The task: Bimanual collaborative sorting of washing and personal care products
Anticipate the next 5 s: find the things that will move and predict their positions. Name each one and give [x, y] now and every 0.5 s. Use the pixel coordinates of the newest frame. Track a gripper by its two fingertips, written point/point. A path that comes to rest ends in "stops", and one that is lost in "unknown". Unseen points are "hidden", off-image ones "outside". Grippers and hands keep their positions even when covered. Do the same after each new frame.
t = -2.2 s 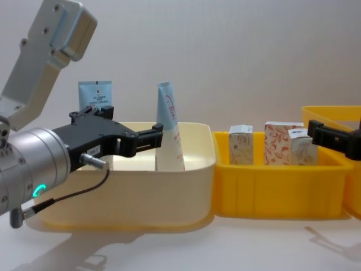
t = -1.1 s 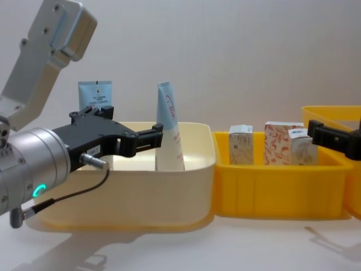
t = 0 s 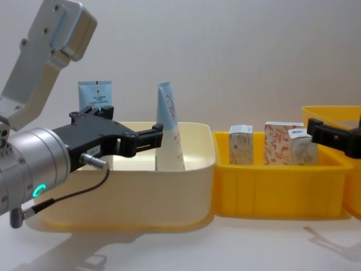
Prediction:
right gripper: [310, 126]/[360, 122] [284, 117]/[331, 113] [251, 114]/[284, 111] [228, 122]/[254, 117] [247, 122]/[272, 117] [278, 119]/[304, 114] [275, 126]/[300, 121] [270, 133]/[295, 128] [265, 142]/[297, 137] [259, 152]/[301, 146] [263, 151]/[303, 146]

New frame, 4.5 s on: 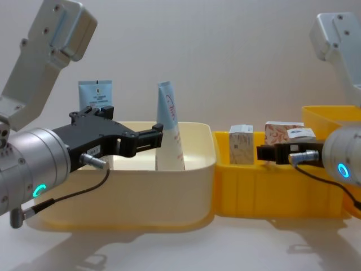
small white carton with blue logo: [302, 160] [300, 160] [298, 160] [295, 159] [294, 154] [307, 100] [324, 37] hidden hidden hidden hidden
right gripper: [259, 153]/[302, 147] [264, 150]/[303, 146] [269, 148]/[304, 144] [274, 146]/[303, 143] [275, 140]/[303, 137] [290, 80]/[318, 77] [309, 9]/[336, 7] outside outside outside [348, 100]/[360, 98]

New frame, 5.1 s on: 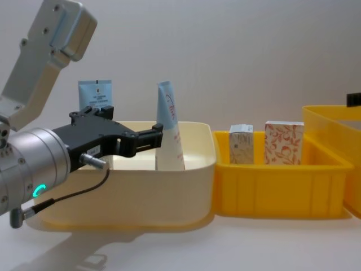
left gripper: [109, 112]/[159, 133] [109, 112]/[159, 133] [109, 112]/[159, 133] [109, 112]/[159, 133] [109, 112]/[159, 133] [109, 112]/[159, 133] [113, 112]/[162, 132] [117, 107]/[167, 124] [130, 106]/[177, 121] [142, 109]/[189, 121] [143, 120]/[189, 132]

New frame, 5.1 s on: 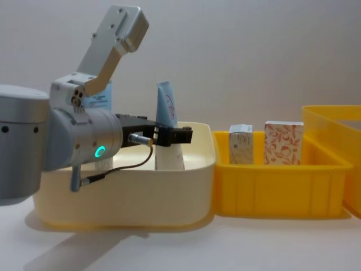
blue and white tube with red logo: [169, 140] [168, 140] [163, 140] [161, 140] [161, 140] [161, 140] [161, 140] [163, 135] [167, 126] [164, 112] [164, 80]
left gripper: [143, 123]/[188, 134] [143, 131]/[184, 142] [150, 136]/[176, 142] [154, 138]/[172, 143] [155, 138]/[171, 143] [155, 138]/[171, 143] [155, 138]/[171, 143] [157, 133]/[174, 137] [160, 124]/[177, 128] [157, 111]/[175, 114] [158, 82]/[175, 84]

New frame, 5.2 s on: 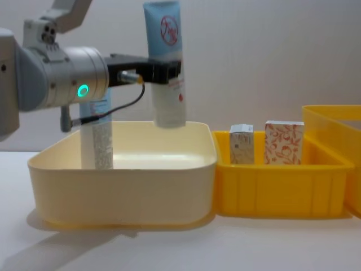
blue and white tube with red logo: [166, 64] [190, 19] [228, 0] [242, 0] [247, 1] [245, 3] [243, 7] [242, 13] [241, 18] [247, 18] [253, 18]
left gripper: [160, 67]/[177, 68] [182, 18]/[199, 15] [219, 0]/[235, 0] [233, 0]/[249, 0] [238, 0]/[253, 0] [236, 0]/[252, 0] [236, 3]/[252, 1] [235, 9]/[252, 5] [235, 14]/[251, 10] [241, 13]/[257, 8] [247, 13]/[263, 8]
right gripper: outside outside outside outside outside [306, 11]/[332, 0] [286, 35]/[314, 8] [268, 56]/[300, 27] [249, 69]/[284, 42] [237, 71]/[274, 47] [233, 69]/[267, 49]

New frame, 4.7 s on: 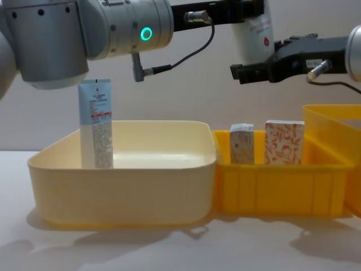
blue and white tube with red logo: [250, 18] [254, 19] [258, 19] [259, 19] [260, 18] [260, 18] [287, 18] [331, 18] [351, 36] [355, 67] [360, 98]
left gripper: [244, 12]/[261, 7] [248, 13]/[265, 8] [252, 13]/[269, 8] [249, 13]/[272, 9] [247, 13]/[276, 9] [243, 14]/[281, 9] stops
right gripper: [232, 72]/[270, 49] [234, 67]/[265, 49] [235, 63]/[260, 49] [235, 62]/[260, 49] [235, 62]/[260, 48] [236, 62]/[260, 48] [263, 62]/[288, 48] [310, 63]/[334, 49] [332, 70]/[355, 57] [336, 83]/[358, 69] [339, 95]/[360, 81]

